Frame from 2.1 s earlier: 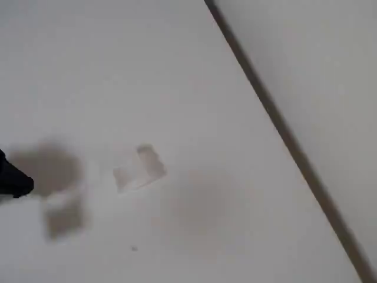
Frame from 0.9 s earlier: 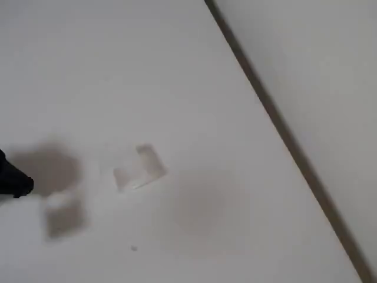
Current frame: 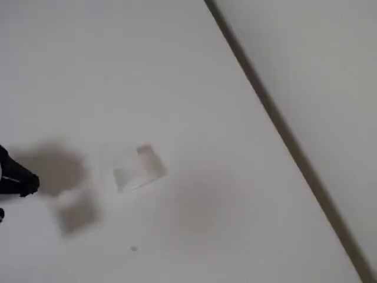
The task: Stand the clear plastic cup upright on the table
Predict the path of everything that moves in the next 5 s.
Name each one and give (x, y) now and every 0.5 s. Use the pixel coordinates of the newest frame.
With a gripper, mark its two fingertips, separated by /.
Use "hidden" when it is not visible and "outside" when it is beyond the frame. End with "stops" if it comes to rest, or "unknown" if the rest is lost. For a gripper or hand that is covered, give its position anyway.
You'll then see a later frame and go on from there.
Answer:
clear plastic cup: (123, 166) (123, 166) (120, 154) (118, 143) (115, 132) (97, 127) (94, 132) (101, 144) (108, 156) (111, 160) (111, 160)
black robot gripper: (39, 180)/(38, 187) (98, 127)/(55, 170) (111, 122)/(72, 161) (123, 116)/(88, 151) (135, 110)/(105, 141) (112, 141)/(97, 117) (108, 158)/(96, 111) (117, 167)/(99, 117) (126, 177)/(101, 123) (116, 168)/(90, 143) (92, 146)/(70, 173)

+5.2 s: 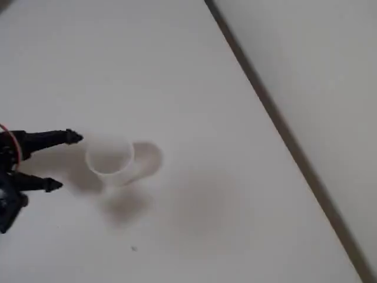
black robot gripper: (83, 138)/(62, 185) (61, 155)/(49, 184) (38, 173)/(35, 184) (34, 176)/(32, 183) stops

